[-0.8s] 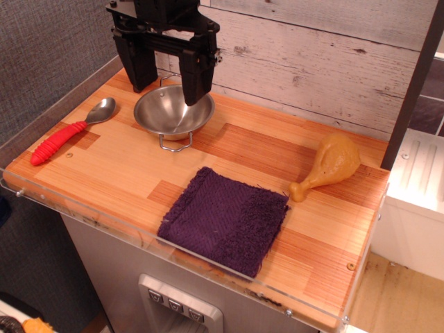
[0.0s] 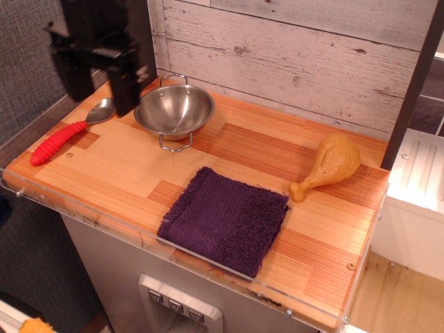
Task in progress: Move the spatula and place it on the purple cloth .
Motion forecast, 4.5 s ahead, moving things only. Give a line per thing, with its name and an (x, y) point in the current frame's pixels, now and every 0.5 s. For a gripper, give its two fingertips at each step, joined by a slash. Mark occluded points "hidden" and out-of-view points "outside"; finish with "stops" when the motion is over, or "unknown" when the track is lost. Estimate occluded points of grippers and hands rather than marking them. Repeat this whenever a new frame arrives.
red-handled spoon: (73, 131) (73, 131) (73, 131) (74, 132) (96, 136) (141, 144) (185, 152) (212, 169) (227, 193) (232, 201)
black robot gripper: (81, 99)/(126, 114) (55, 116)/(95, 131) (40, 130)/(77, 145) (44, 139)/(77, 152) (71, 146)/(94, 155) (115, 155)/(141, 165) (160, 164)/(188, 175) (184, 181)/(214, 193) (195, 203)/(227, 217) (193, 207)/(240, 230)

